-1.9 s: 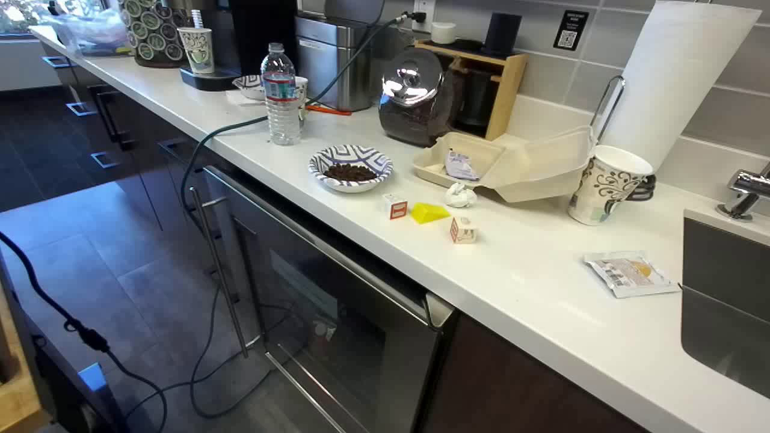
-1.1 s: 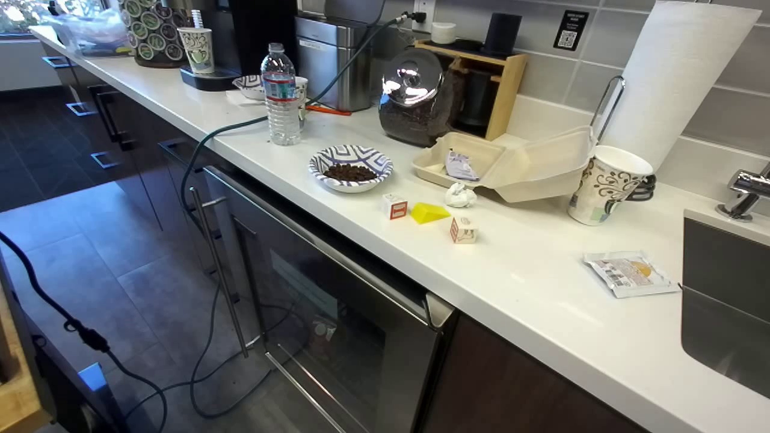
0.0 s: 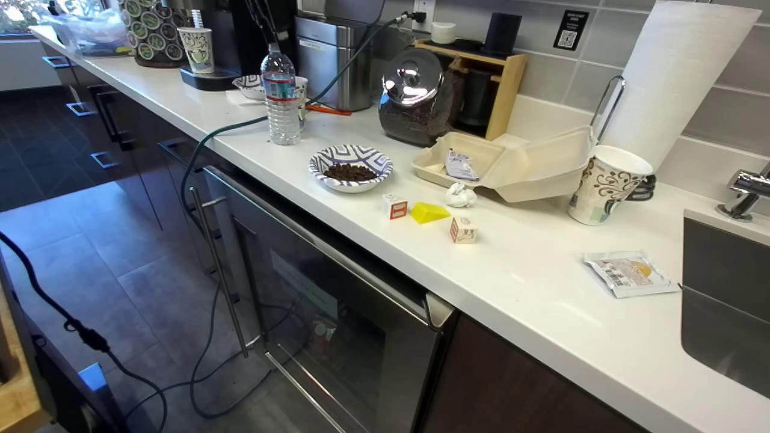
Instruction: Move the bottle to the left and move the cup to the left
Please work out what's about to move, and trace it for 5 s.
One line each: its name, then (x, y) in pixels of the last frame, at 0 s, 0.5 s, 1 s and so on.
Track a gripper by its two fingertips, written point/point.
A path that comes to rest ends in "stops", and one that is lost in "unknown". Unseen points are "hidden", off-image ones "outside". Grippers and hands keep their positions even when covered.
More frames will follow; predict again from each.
clear plastic water bottle: (282, 96) (283, 96) (287, 92) (305, 65) (327, 46) (343, 55) (359, 63) (368, 77) stops
black robot gripper: (268, 48)/(282, 40) (272, 49)/(281, 42) (277, 45)/(283, 40) (295, 14)/(303, 9) outside (342, 17)/(350, 13) (355, 23)/(363, 19) (364, 37)/(372, 33) (367, 45)/(379, 40) outside outside

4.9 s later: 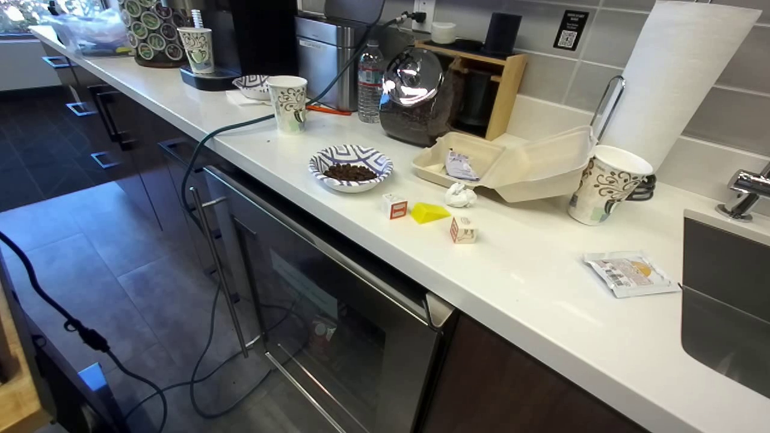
patterned paper cup: (289, 103) (289, 103) (289, 103) (289, 103) (288, 103) (288, 103) (287, 99) (280, 64) (235, 36) (175, 32) (159, 43)
black robot gripper: outside outside (255, 64)/(276, 52) (256, 60)/(276, 48) (266, 75)/(280, 64) (276, 89)/(285, 80) (284, 96)/(288, 88) (278, 54)/(282, 46) (236, 21)/(239, 14) (183, 19)/(186, 13) (170, 33)/(173, 27)

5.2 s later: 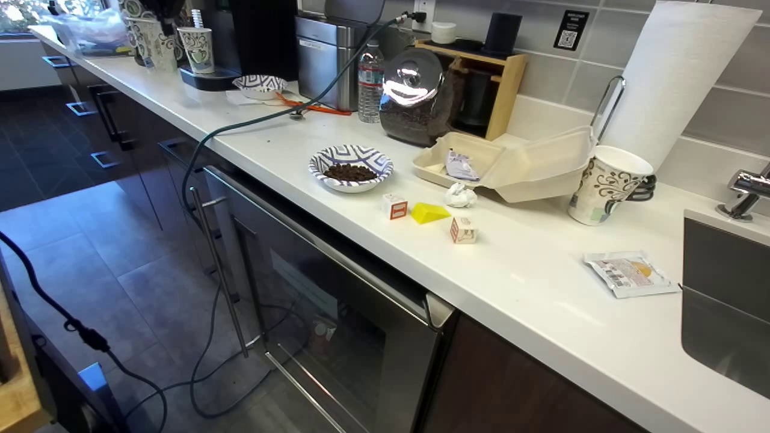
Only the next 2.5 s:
patterned paper cup: (161, 46) (178, 63) (176, 72) stops
black robot gripper: (170, 36)/(173, 30) (189, 53)/(191, 46) (186, 63)/(189, 55) (188, 58)/(190, 51) (193, 46)/(187, 38) (199, 34)/(185, 24)

